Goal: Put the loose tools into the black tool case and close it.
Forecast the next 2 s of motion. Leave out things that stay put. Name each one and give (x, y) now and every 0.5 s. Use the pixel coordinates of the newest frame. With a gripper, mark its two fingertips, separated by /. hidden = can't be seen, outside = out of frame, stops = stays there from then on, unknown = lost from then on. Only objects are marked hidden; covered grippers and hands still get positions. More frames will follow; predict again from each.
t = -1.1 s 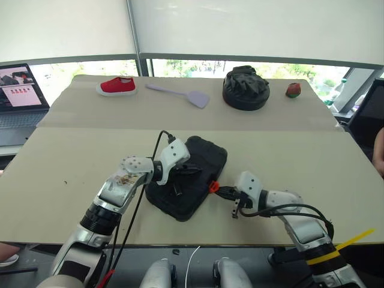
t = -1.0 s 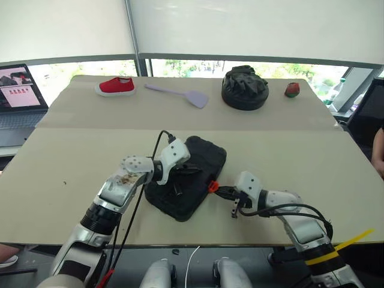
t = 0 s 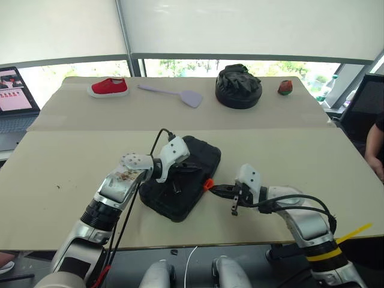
left gripper: (202, 169)/(200, 166) (203, 170)/(201, 167) (203, 170)/(201, 167) (203, 167)/(201, 165) (149, 187)/(136, 172)
right gripper: (209, 190)/(209, 188) (207, 184)/(207, 183) (209, 189)/(210, 187) (208, 189)/(209, 187) (235, 189)/(241, 171)

